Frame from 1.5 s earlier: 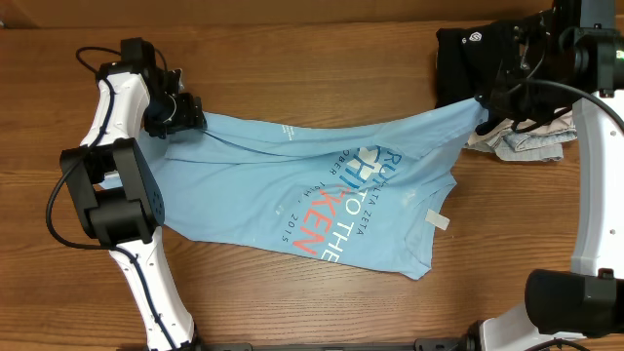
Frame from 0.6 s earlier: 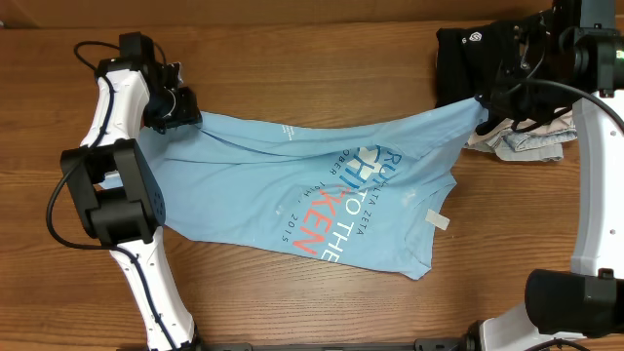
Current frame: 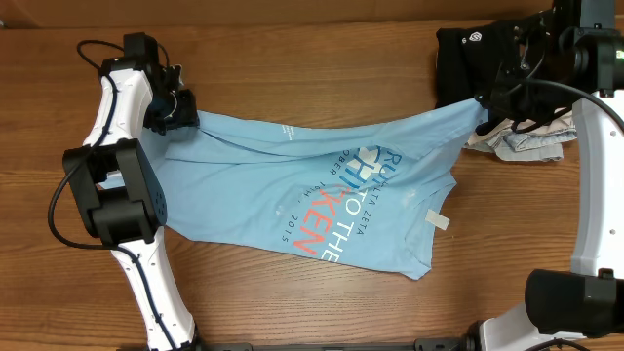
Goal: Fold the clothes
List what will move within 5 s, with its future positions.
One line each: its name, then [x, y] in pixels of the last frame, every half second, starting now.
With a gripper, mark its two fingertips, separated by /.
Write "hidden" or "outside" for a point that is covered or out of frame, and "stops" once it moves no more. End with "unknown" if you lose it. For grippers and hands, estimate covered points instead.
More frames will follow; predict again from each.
light blue printed T-shirt: [305, 185] [305, 185] [305, 185] [288, 165] [266, 140] [259, 131] [264, 115] [271, 46] [284, 47] [278, 88] [279, 124]
robot's left gripper: [176, 123]/[197, 119] [179, 123]/[190, 121] [183, 121]/[184, 121] [138, 35]/[138, 35] outside outside outside outside outside [31, 93]/[31, 93] [51, 160]/[51, 160]
robot's right gripper: [481, 104]/[481, 104] [481, 104]/[481, 104] [481, 105]/[481, 105] [490, 82]/[490, 82] [573, 32]/[574, 32] outside outside outside outside [484, 56]/[484, 56] [497, 123]/[498, 123]

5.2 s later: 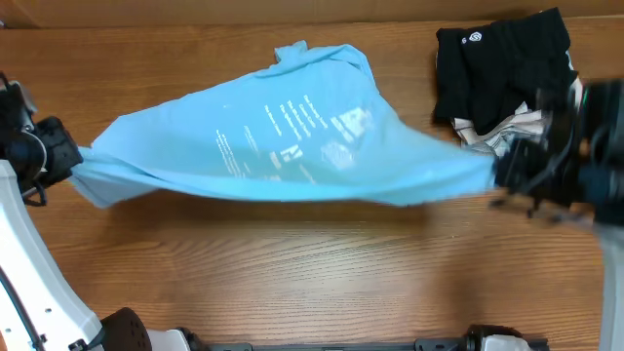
light blue printed T-shirt: [283, 139] [275, 154] [269, 163] [264, 163] stops
robot's left gripper: [68, 175]/[68, 175] [87, 214]/[87, 214] [94, 248]/[94, 248] [76, 238]/[76, 238] [83, 227]/[83, 226] [88, 210]/[88, 210] [82, 200]/[82, 199] [71, 211]/[91, 176] [82, 200]/[116, 163] [96, 192]/[129, 157] [98, 190]/[130, 155]
robot's right gripper: [493, 172]/[493, 172] [486, 223]/[486, 223] [460, 160]/[461, 160] [430, 116]/[430, 116] [403, 115]/[403, 115] [401, 110]/[401, 110] [416, 97]/[417, 97] [405, 96]/[424, 98] [411, 140]/[449, 152] [411, 183]/[432, 191] [418, 184]/[422, 186]

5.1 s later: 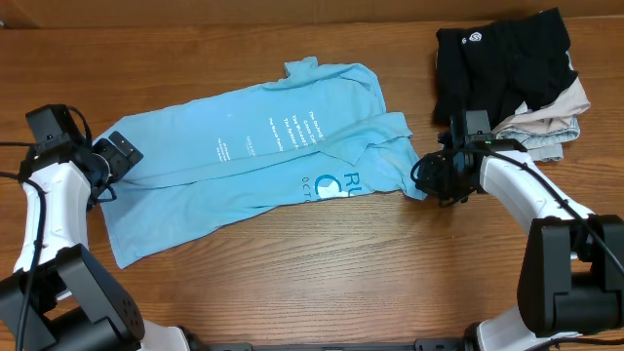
light blue printed T-shirt: [260, 161] [272, 163] [286, 173] stops
robot's left gripper: [97, 189]/[130, 155] [96, 186]/[129, 152] [90, 174]/[127, 143] [95, 107]/[143, 93] [117, 105]/[159, 98] [123, 113]/[157, 109] [123, 110]/[153, 106] [134, 123]/[157, 119] [144, 123]/[146, 123] [135, 121]/[135, 121] [144, 125]/[144, 125]
robot's right gripper: [421, 186]/[421, 186] [442, 219]/[442, 219] [446, 243]/[460, 250] [421, 142]/[458, 153] [408, 114]/[446, 119] [412, 113]/[450, 118] [415, 113]/[453, 117] [418, 113]/[456, 117] [418, 106]/[455, 110] [416, 82]/[447, 84] [351, 83]/[382, 81]

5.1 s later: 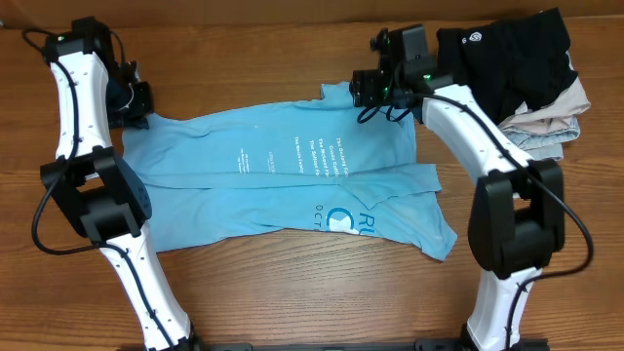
light blue printed T-shirt: [286, 171] [286, 171] [286, 171] [286, 171] [284, 173] [281, 175] [281, 175] [281, 175] [283, 163] [287, 155] [293, 155]
robot's left gripper: [146, 125]/[146, 125] [147, 121]/[147, 121] [147, 120]/[148, 120] [148, 119]/[148, 119] [148, 119]/[148, 119] [147, 118]/[148, 118] [147, 117]/[147, 117] [147, 116]/[147, 116] [146, 112]/[146, 112] [145, 101]/[145, 101] [137, 119]/[137, 119]
robot's right gripper: [351, 88]/[382, 86] [397, 88]/[420, 91] [387, 105]/[409, 109] [397, 119]/[397, 119] [370, 135]/[370, 135] [317, 156]/[358, 149] [365, 110]/[384, 115] [350, 118]/[367, 126] [372, 92]/[372, 92] [399, 40]/[399, 40] [410, 88]/[412, 88]

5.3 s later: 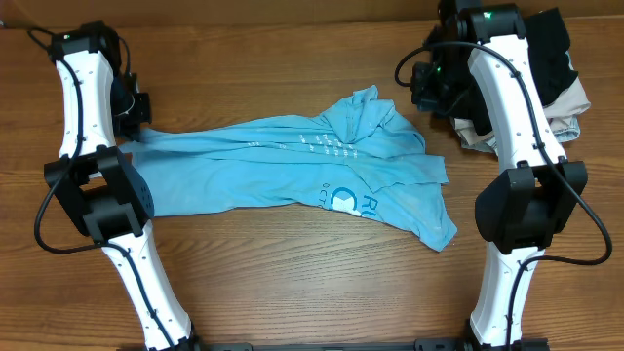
light blue printed T-shirt: [299, 168] [299, 168] [299, 168] [299, 168] [299, 168] [298, 162] [296, 155] [295, 160] [295, 171] [303, 178] [306, 181]
robot's left gripper: [137, 139]/[137, 139] [144, 131]/[145, 131] [147, 127]/[147, 127] [147, 125]/[147, 125] [146, 123]/[147, 123] [146, 119]/[146, 119] [144, 112]/[144, 112] [138, 118]/[138, 118] [138, 128]/[138, 128] [131, 150]/[167, 144] [117, 141]/[165, 131]
robot's right gripper: [420, 111]/[420, 111] [371, 91]/[388, 91] [346, 128]/[366, 127] [339, 138]/[357, 138] [343, 135]/[351, 135] [354, 118]/[354, 118] [390, 66]/[390, 66] [413, 95]/[413, 95] [434, 145]/[434, 145] [416, 189]/[445, 196] [413, 145]/[445, 153]

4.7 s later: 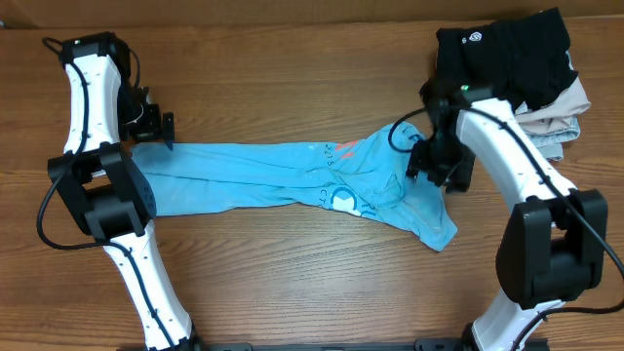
light blue printed T-shirt: [306, 181] [306, 181] [306, 181] [306, 181] [306, 181] [306, 181] [306, 181] [293, 184] [279, 188] stops
robot's left gripper: [126, 156]/[172, 148] [97, 123]/[151, 111] [93, 144]/[147, 128] [121, 179]/[163, 165] [122, 180]/[165, 170] [129, 184]/[162, 176] [134, 184]/[148, 179] [118, 200]/[118, 200] [135, 153]/[138, 153] [183, 144]/[206, 144] [103, 164]/[150, 151]
robot's right gripper: [416, 179]/[447, 187] [418, 135]/[451, 144] [403, 143]/[445, 150] [394, 147]/[439, 154] [394, 146]/[439, 153] [394, 145]/[438, 152] [391, 133]/[433, 140] [392, 130]/[430, 137] [384, 135]/[419, 141] [382, 134]/[421, 140] [379, 128]/[420, 135]

